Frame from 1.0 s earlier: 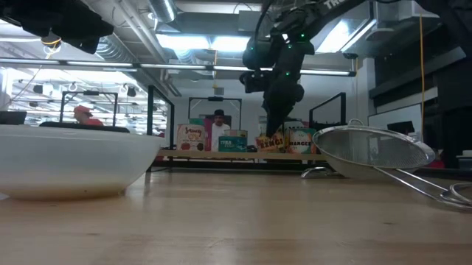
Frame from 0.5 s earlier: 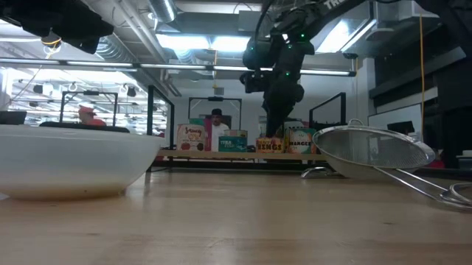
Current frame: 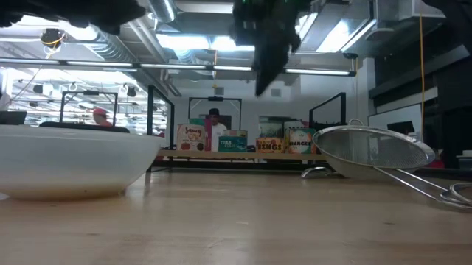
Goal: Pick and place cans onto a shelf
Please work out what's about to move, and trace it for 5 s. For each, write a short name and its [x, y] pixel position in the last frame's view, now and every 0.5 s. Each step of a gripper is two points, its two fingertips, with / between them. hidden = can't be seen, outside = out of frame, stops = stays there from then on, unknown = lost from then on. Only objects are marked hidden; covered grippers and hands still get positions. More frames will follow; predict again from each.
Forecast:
robot's left gripper: [143, 8]/[136, 3] [124, 19]/[119, 14] [120, 43]/[115, 40] [124, 54]/[119, 51] [124, 54]/[120, 51] [124, 54]/[120, 51] [124, 55]/[120, 52] [124, 57]/[120, 54] [124, 57]/[120, 54] [123, 62]/[118, 60] [125, 65]/[122, 64]
robot's right gripper: [261, 99]/[259, 100] [275, 28]/[272, 30] outside outside [392, 23]/[386, 27] [377, 34]/[373, 37] [373, 54]/[369, 56] [387, 55]/[382, 57] [388, 68]/[383, 70] [383, 67]/[379, 69] [383, 67]/[379, 69]

